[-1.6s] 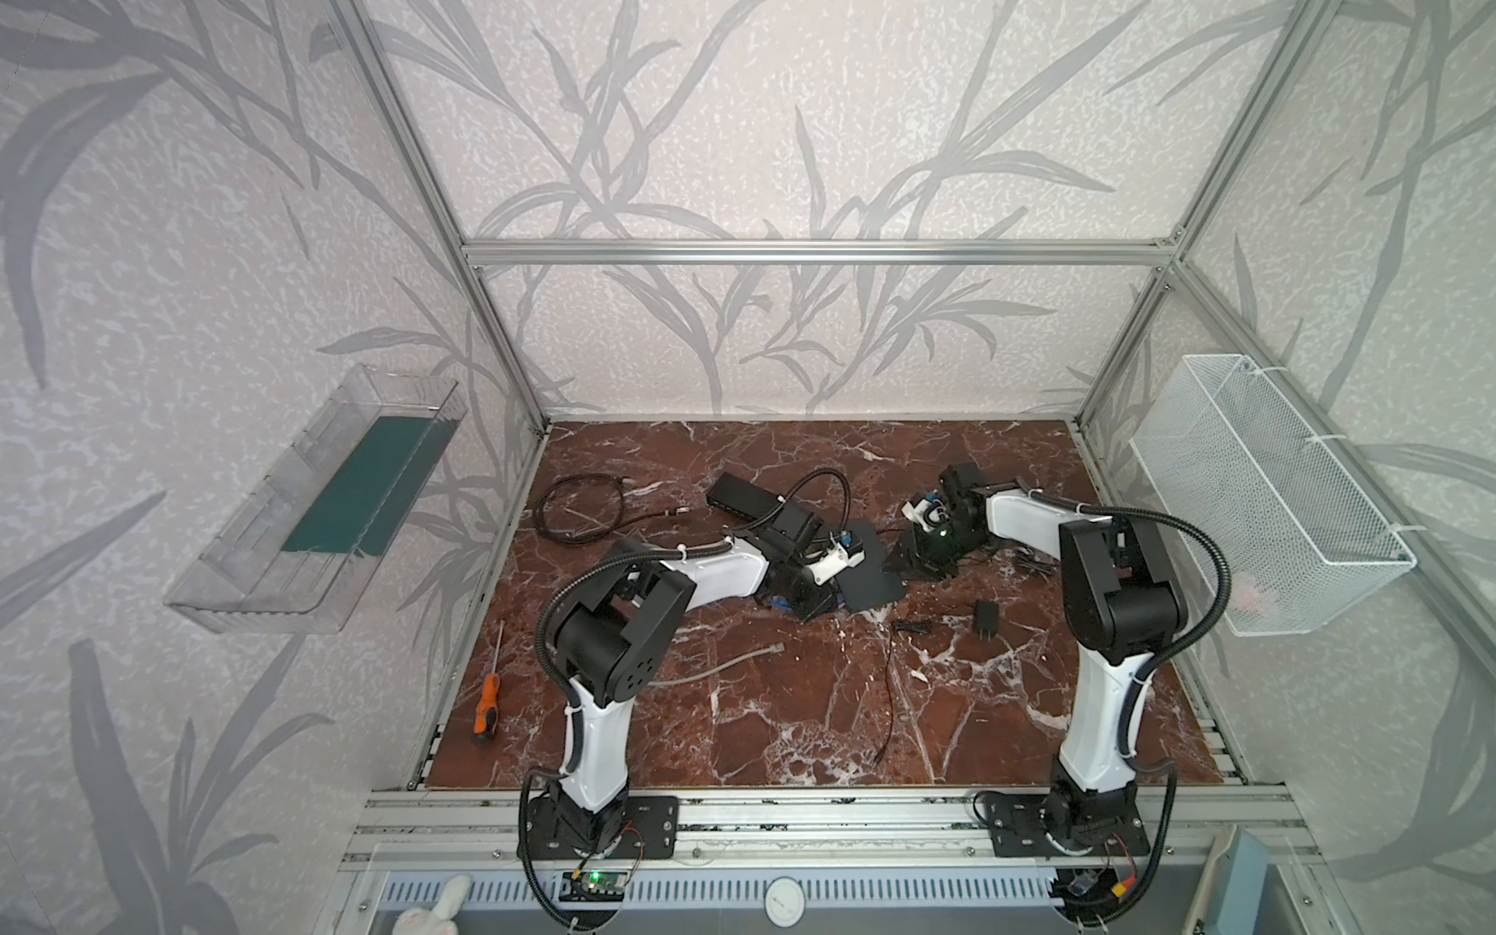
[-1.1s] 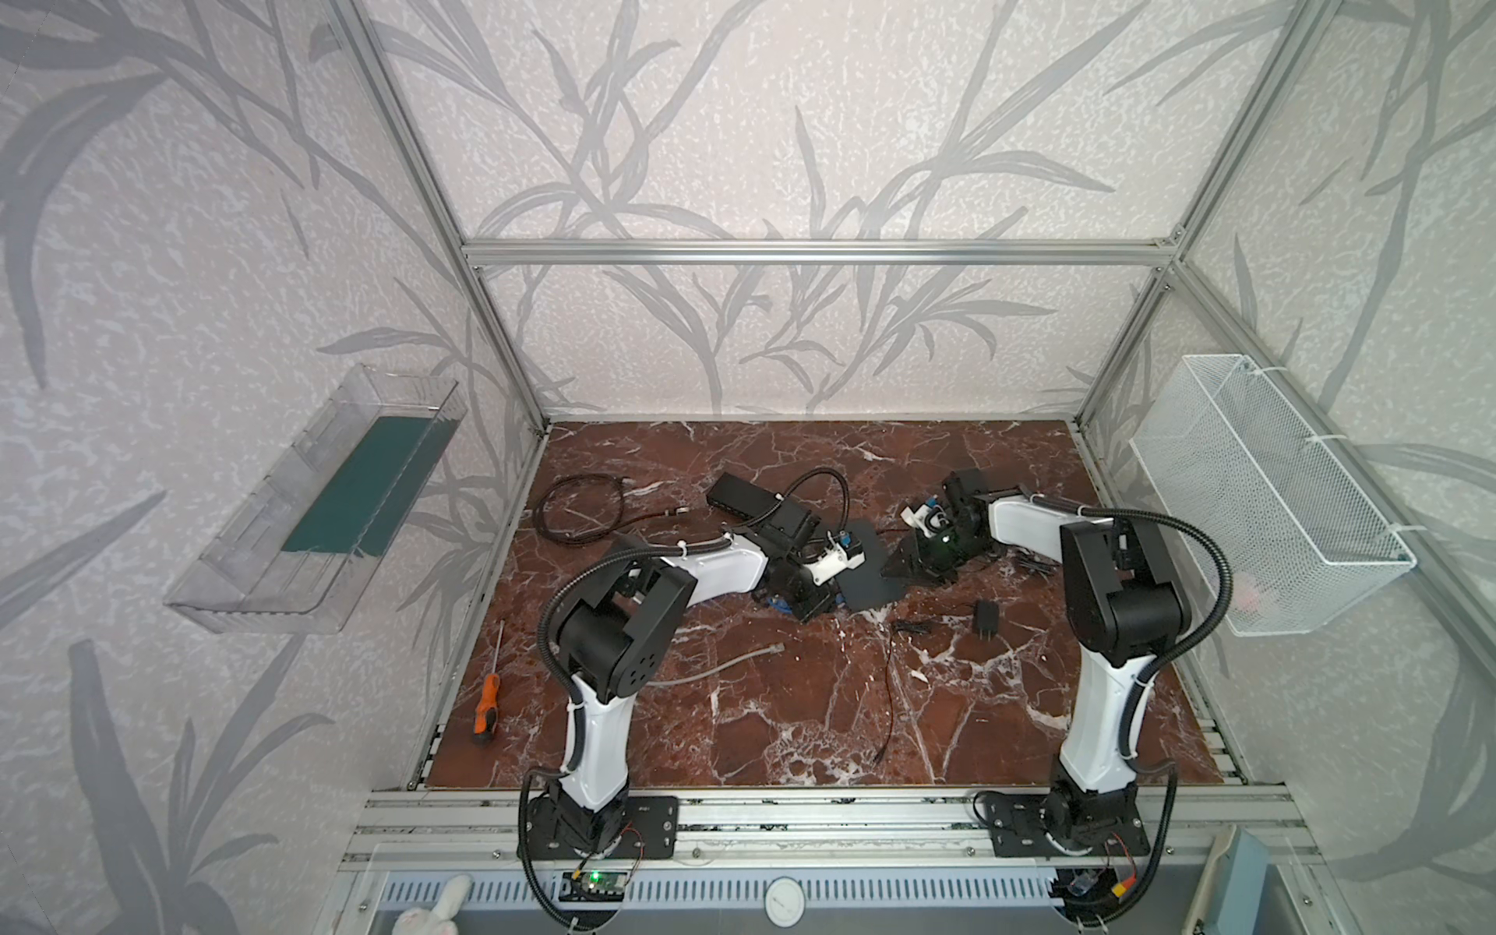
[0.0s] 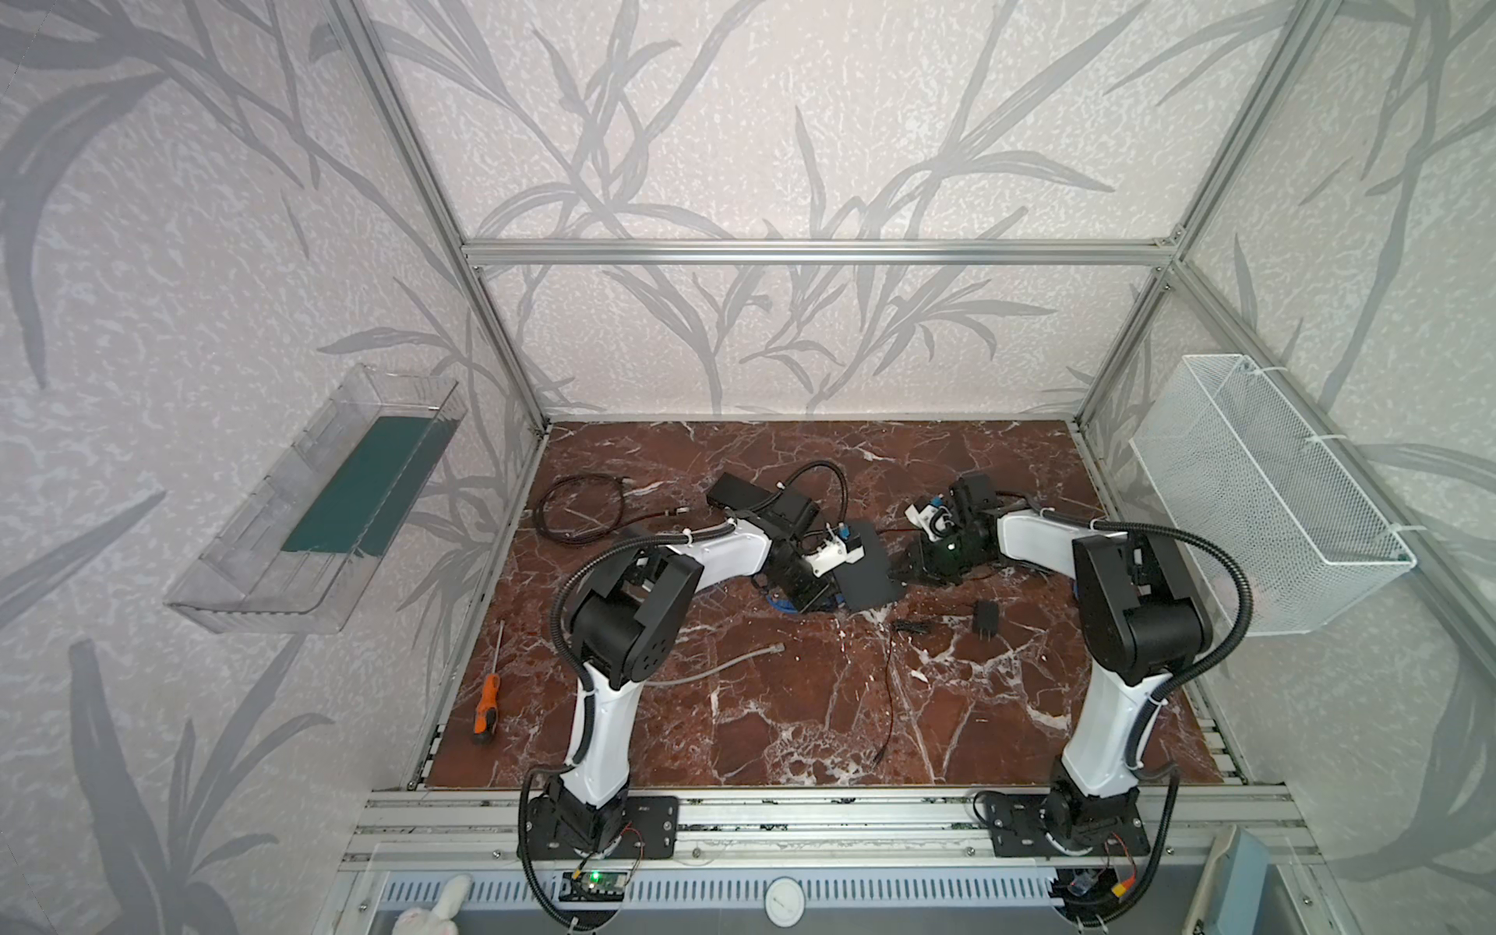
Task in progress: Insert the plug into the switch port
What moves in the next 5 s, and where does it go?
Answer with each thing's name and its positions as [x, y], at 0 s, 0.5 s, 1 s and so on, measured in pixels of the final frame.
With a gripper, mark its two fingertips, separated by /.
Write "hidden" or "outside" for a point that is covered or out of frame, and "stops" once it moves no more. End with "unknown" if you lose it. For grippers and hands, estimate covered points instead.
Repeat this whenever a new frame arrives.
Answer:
coiled gray ethernet cable: [652, 612] [652, 612] [652, 612] [652, 612] [652, 612] [653, 620] [662, 630] [670, 633] stops
robot's left gripper: [836, 607]/[838, 610] [836, 606]/[839, 609] [823, 599]/[835, 615] [777, 604]/[793, 619] [762, 642]/[779, 658] [766, 647]/[768, 649] [804, 608]/[804, 609] [813, 605]/[814, 605] [818, 602]/[818, 603] [801, 608]/[813, 622] [812, 595]/[822, 605]
robot's right gripper: [884, 582]/[890, 584] [884, 574]/[894, 578] [893, 562]/[907, 568] [895, 560]/[909, 567] [895, 561]/[909, 568] [893, 560]/[907, 567] [838, 575]/[849, 580] [819, 582]/[828, 589] stops

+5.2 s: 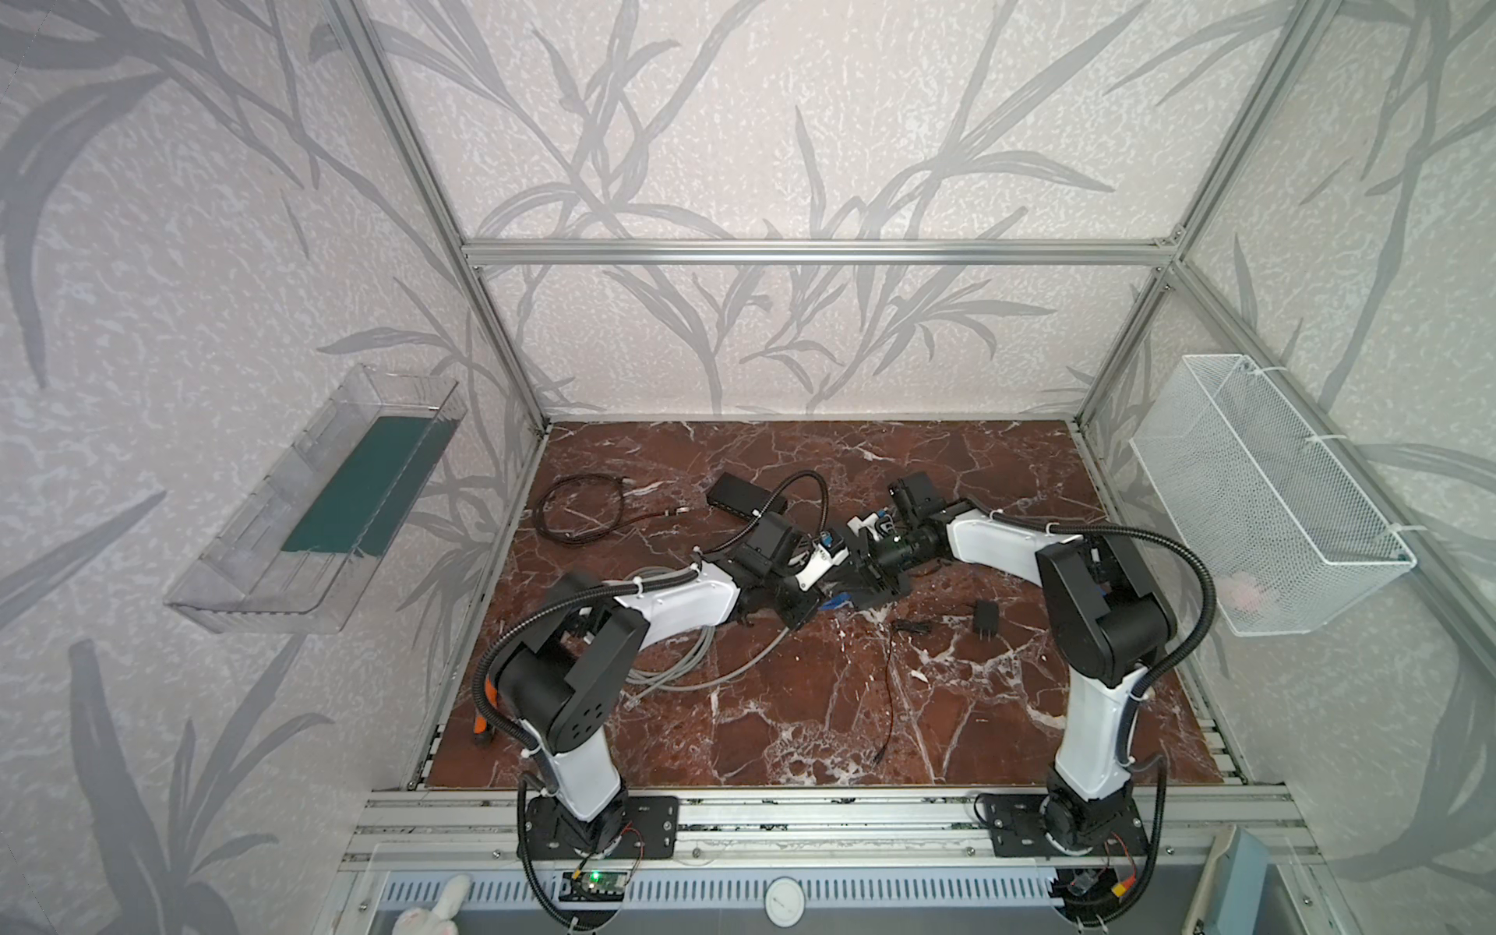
coiled gray ethernet cable: [678, 633] [679, 635] [680, 637] [680, 638] [680, 638] [680, 638] [679, 635] [674, 630] [669, 616] [665, 591] [668, 583]
robot's left gripper: [820, 598]/[822, 600] [825, 608]/[826, 610] [824, 611]/[825, 612] [826, 613]/[827, 614] [825, 614]/[826, 616] [818, 603]/[824, 610] [823, 601]/[824, 602] [812, 600]/[812, 601] [799, 570]/[799, 570] [806, 549]/[807, 550] [818, 565]/[819, 565]
robot's right gripper: [822, 576]/[827, 583] [841, 559]/[849, 568] [837, 577]/[843, 581] [828, 588]/[834, 591] [828, 591]/[830, 592] [828, 593]/[830, 595] [825, 590]/[828, 593] [844, 550]/[853, 561] [862, 547]/[881, 556] [869, 532]/[892, 535] [860, 527]/[882, 529]

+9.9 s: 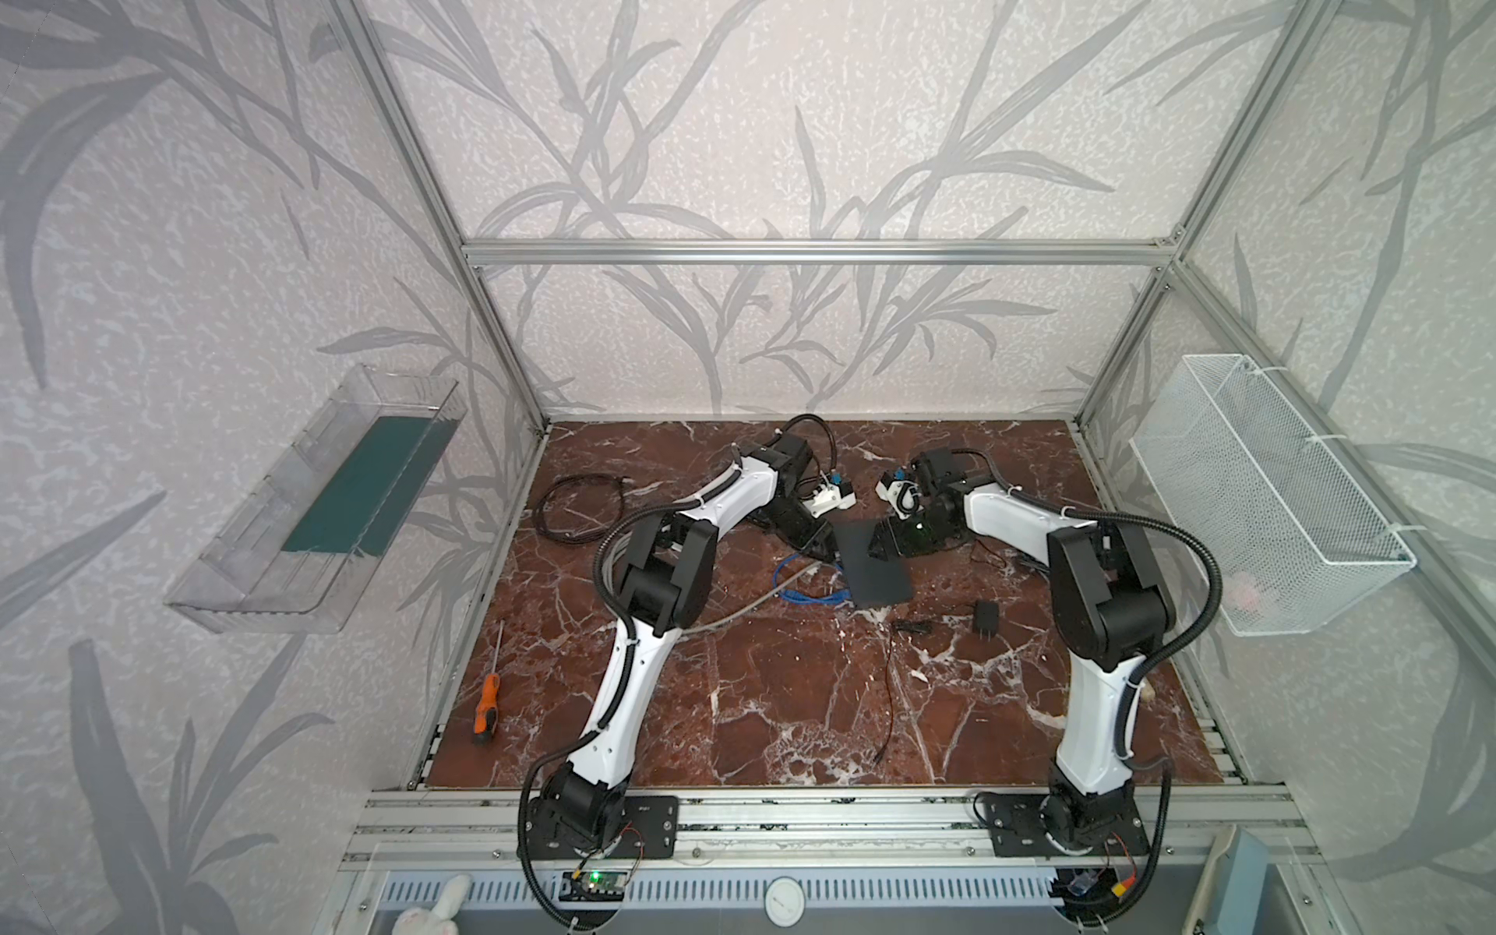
dark gray network switch: [872, 563] [872, 566] [873, 566] [879, 563] [893, 549] [903, 535] stops
blue ethernet cable: [811, 582] [811, 582] [811, 582] [815, 579] [830, 565] [844, 553] stops
coiled gray ethernet cable: [673, 582] [676, 584] [676, 584] [678, 583] [691, 578] [719, 582] [745, 594] [738, 589] [727, 580] stops
robot's left gripper: [833, 557]/[837, 559] [815, 509]/[827, 517] [724, 499]/[770, 510] [686, 541]/[736, 546] [700, 579]/[735, 580] [738, 600]/[765, 599] [783, 618]/[800, 615] [762, 561]/[786, 559] [712, 512]/[751, 504] [679, 512]/[717, 498] [667, 517]/[703, 502]
robot's right gripper: [865, 550]/[888, 546] [862, 557]/[899, 554] [841, 567]/[887, 554] [842, 573]/[887, 554] [866, 535]/[907, 521] [871, 518]/[910, 503] [870, 511]/[910, 495] [864, 513]/[904, 498] [810, 515]/[848, 498] [753, 503]/[788, 482] [739, 514]/[772, 490]

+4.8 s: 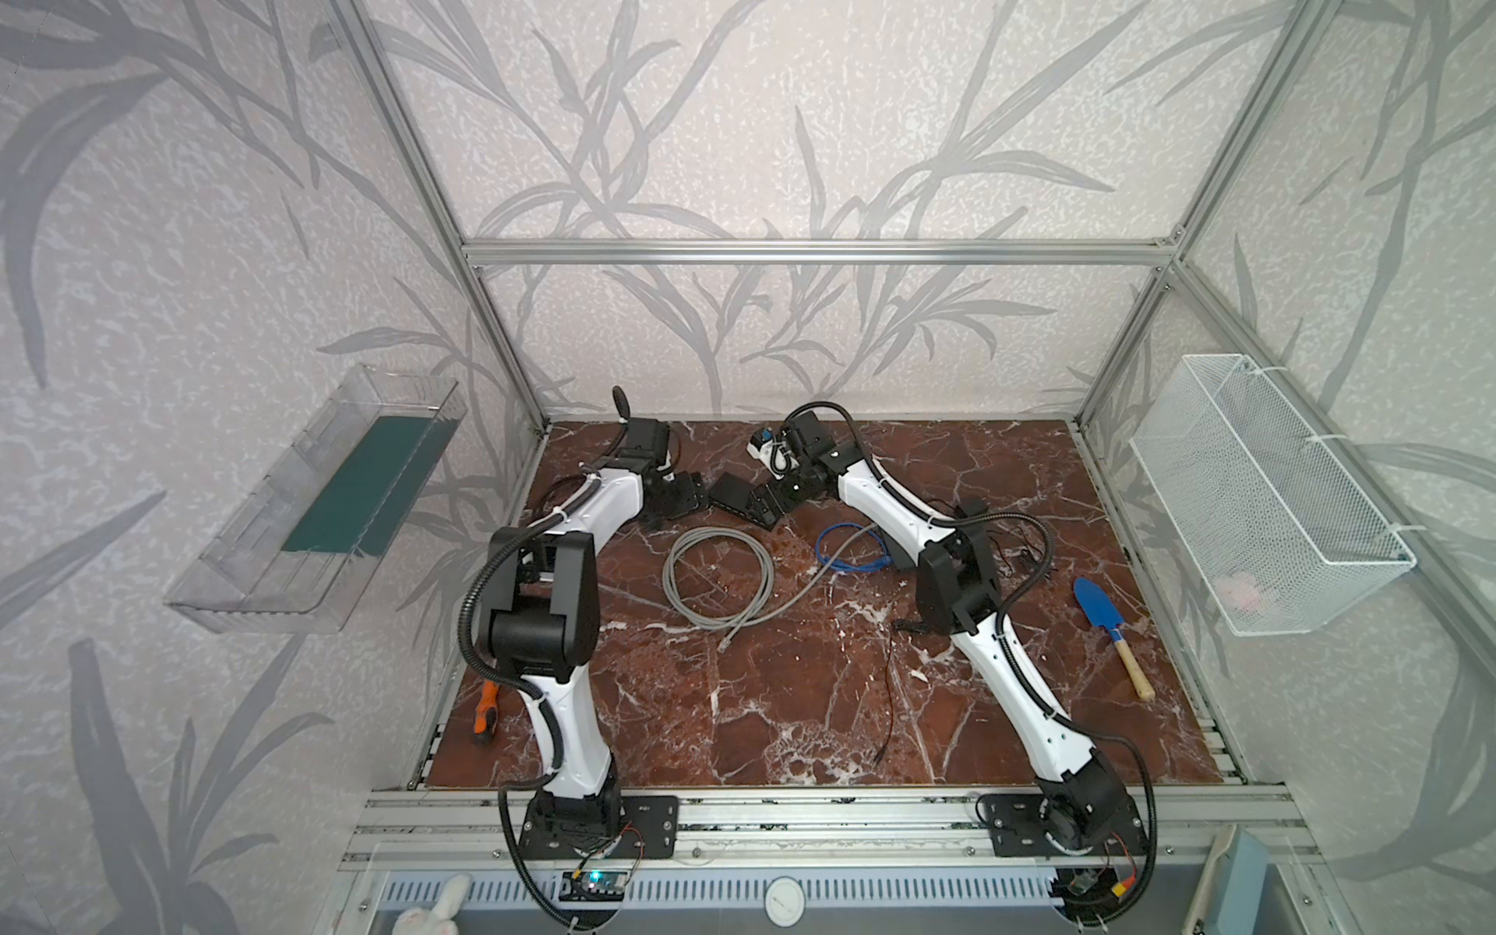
black rectangular switch: [746, 498] [746, 498] [754, 501] [784, 518] [829, 615] [832, 640] [813, 641] stops
coiled black cable: [589, 510] [589, 510] [589, 510] [589, 510] [589, 510] [589, 510] [589, 510] [589, 510] [589, 510] [589, 517] [605, 569]
robot's left gripper: [669, 516]/[706, 501] [666, 516]/[701, 502] [665, 522]/[699, 509] [660, 517]/[695, 506] [658, 515]/[693, 504] [664, 516]/[699, 505] [646, 495]/[684, 488] [643, 495]/[669, 510] [644, 515]/[661, 531] [653, 515]/[655, 518] [670, 532]/[674, 535]
robot's right gripper: [743, 507]/[776, 484] [739, 521]/[766, 498] [744, 518]/[766, 499] [776, 526]/[801, 506] [836, 644]/[856, 623] [831, 664]/[853, 643] [816, 665]/[839, 637] [817, 635]/[842, 610] [819, 624]/[844, 600] stops

